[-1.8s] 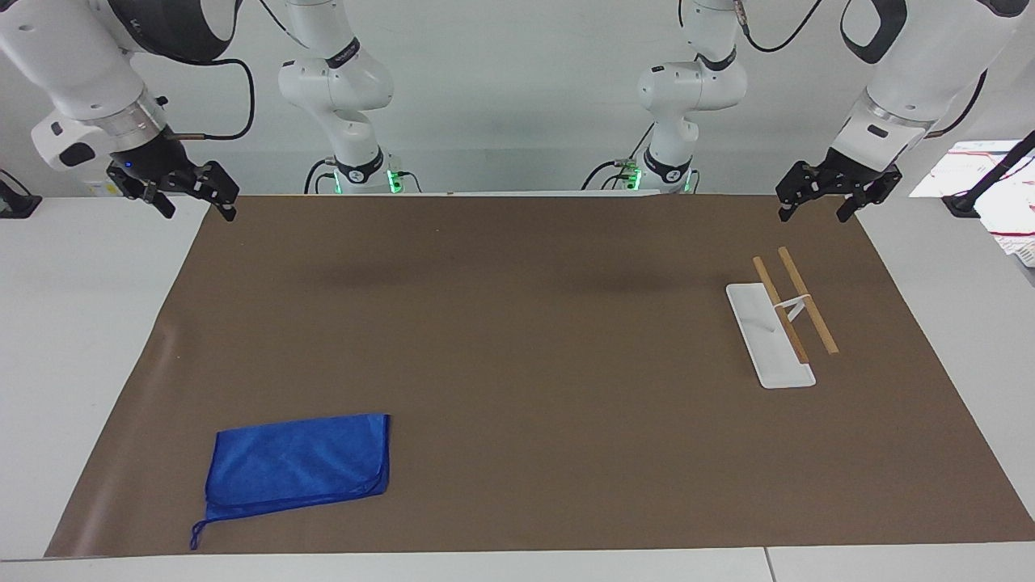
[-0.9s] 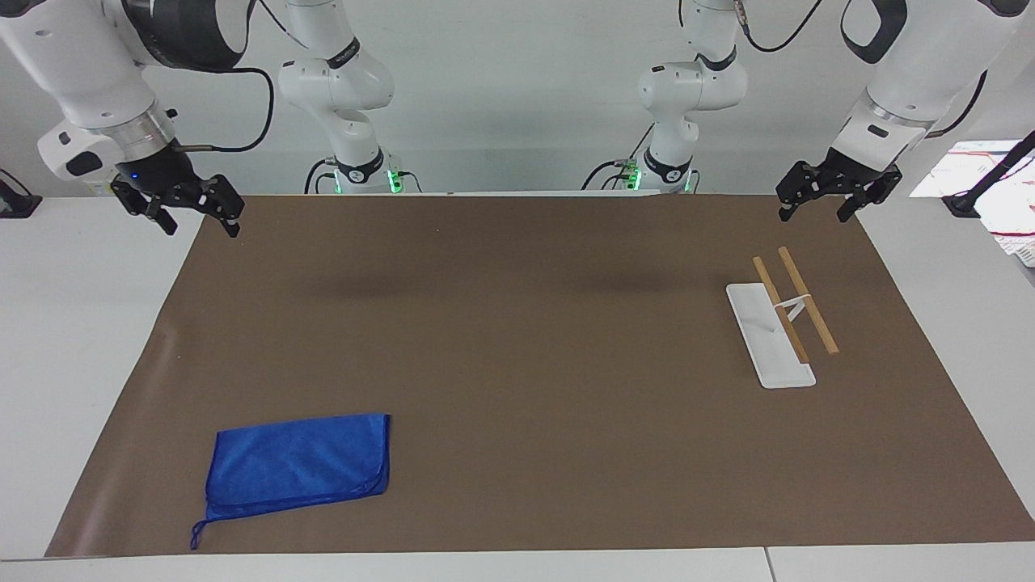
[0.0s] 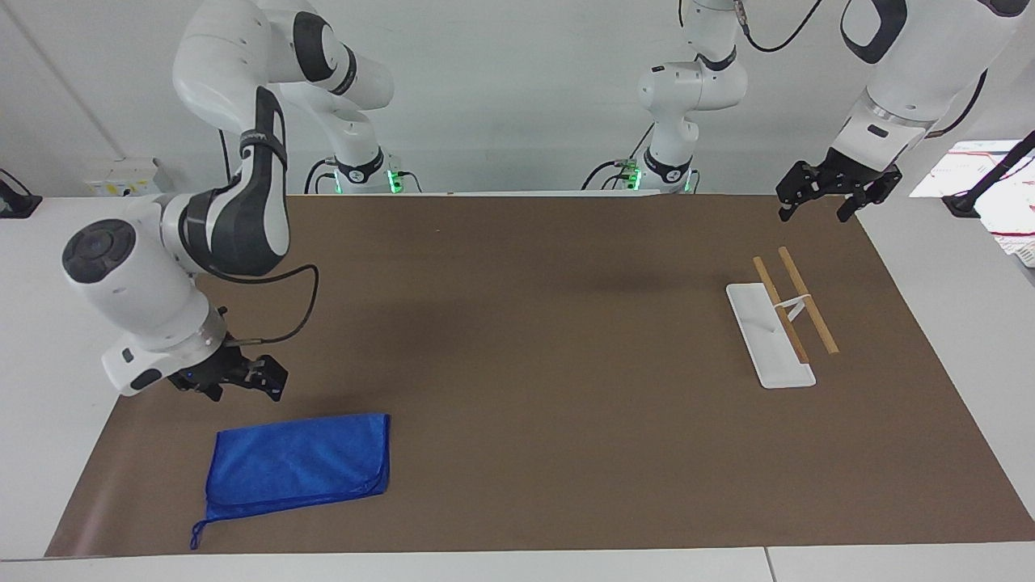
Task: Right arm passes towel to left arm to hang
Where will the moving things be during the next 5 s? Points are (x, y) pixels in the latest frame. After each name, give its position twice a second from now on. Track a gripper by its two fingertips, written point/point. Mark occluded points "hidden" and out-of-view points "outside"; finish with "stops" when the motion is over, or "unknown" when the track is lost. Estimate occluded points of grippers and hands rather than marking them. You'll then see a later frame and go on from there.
blue towel: (298, 466) (298, 466) (298, 466) (298, 466) (298, 465) (300, 461) (308, 455) (332, 436) (415, 382) (542, 323) (636, 290)
robot's left gripper: (786, 217)/(840, 217) (786, 217)/(840, 217) (786, 217)/(840, 217) (786, 217)/(840, 217) (786, 217)/(840, 217) (787, 217)/(841, 217) (788, 217)/(842, 217) (790, 217)/(844, 217) (791, 218)/(844, 216) (774, 222)/(819, 220) (749, 280)/(772, 269)
robot's right gripper: (221, 398)/(276, 398) (243, 436)/(296, 431) (255, 450)/(306, 438) (261, 459)/(311, 446) (269, 459)/(304, 450) (279, 456)/(288, 454) (280, 445)/(286, 443) (314, 411)/(321, 410) (406, 358)/(412, 358) (551, 293)/(557, 295) (645, 265)/(649, 268)

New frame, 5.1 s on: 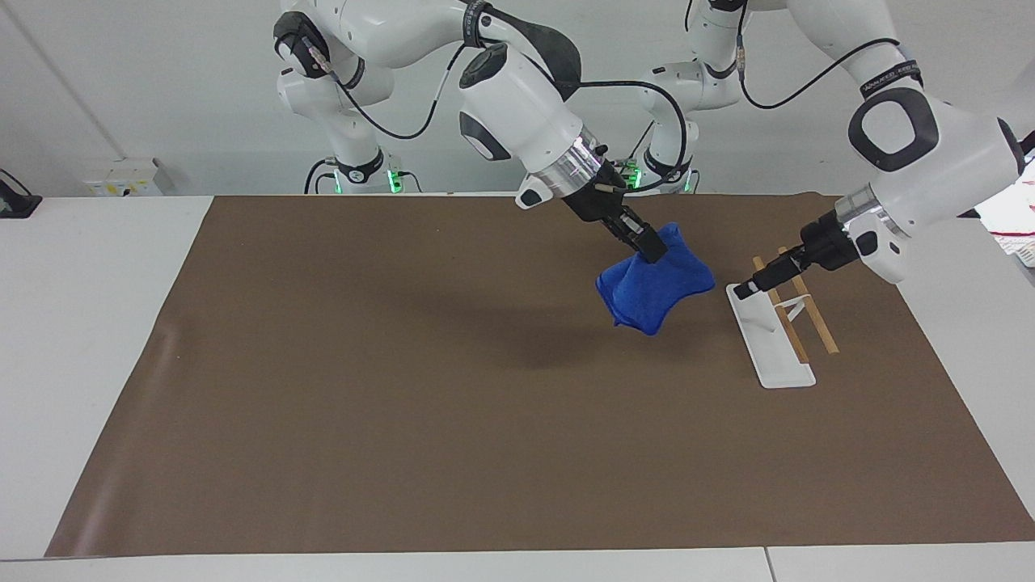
blue towel: (655, 285) (657, 286) (656, 286) (653, 286) (652, 288) (655, 290) (660, 293) (700, 316) (717, 309) (738, 315) (737, 309)
robot's left gripper: (741, 294)/(758, 281) (736, 329)/(734, 307) (708, 329)/(705, 302) (673, 327)/(673, 302) (675, 331)/(675, 317) (678, 325)/(678, 324) (685, 322)/(685, 322) (704, 308)/(705, 308) (754, 288)/(755, 288) (776, 287)/(777, 287) (768, 280)/(769, 280)
robot's right gripper: (655, 262)/(659, 265) (657, 266)/(661, 268) (657, 265)/(661, 268) (657, 266)/(661, 268) (657, 266)/(661, 268) (657, 266)/(660, 268) (656, 266)/(661, 269) (638, 256)/(665, 275) (560, 285)/(600, 303) (346, 320)/(396, 333) (206, 251)/(265, 261)

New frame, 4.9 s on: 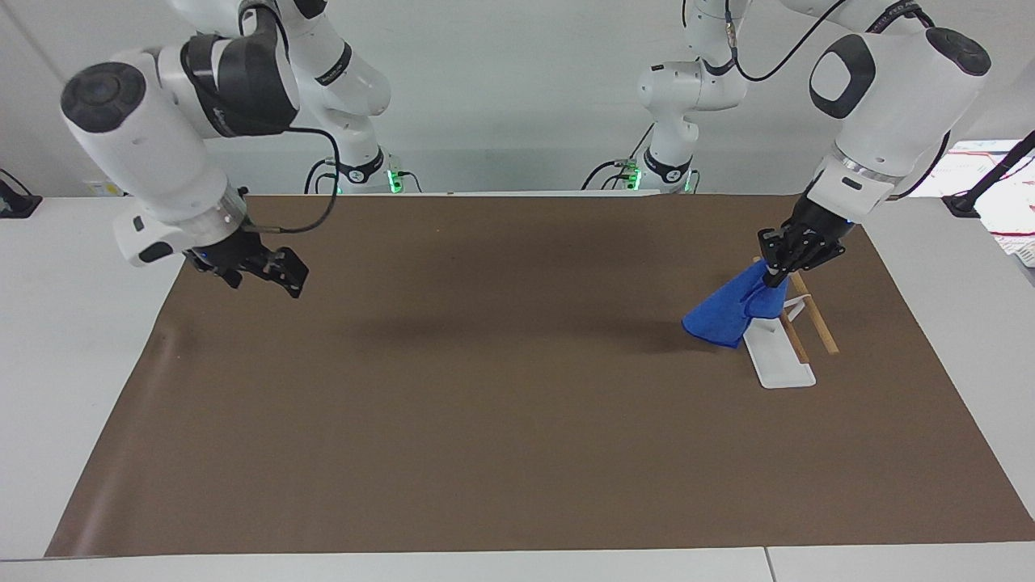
blue towel: (736, 309) (740, 309) (760, 303) (812, 299) (809, 305) (801, 311) (792, 316) stops
robot's left gripper: (770, 283)/(771, 283) (770, 277)/(771, 277) (799, 277)/(800, 277) (868, 270)/(870, 270) (875, 280)/(876, 280) (871, 308)/(873, 308) (855, 304)/(897, 311) (776, 272)/(827, 274) (746, 249)/(796, 247) (768, 240)/(820, 236) (797, 233)/(848, 230)
robot's right gripper: (239, 283)/(295, 293) (165, 210)/(226, 220) (167, 223)/(227, 229) (173, 221)/(230, 226) (179, 222)/(237, 226) stops

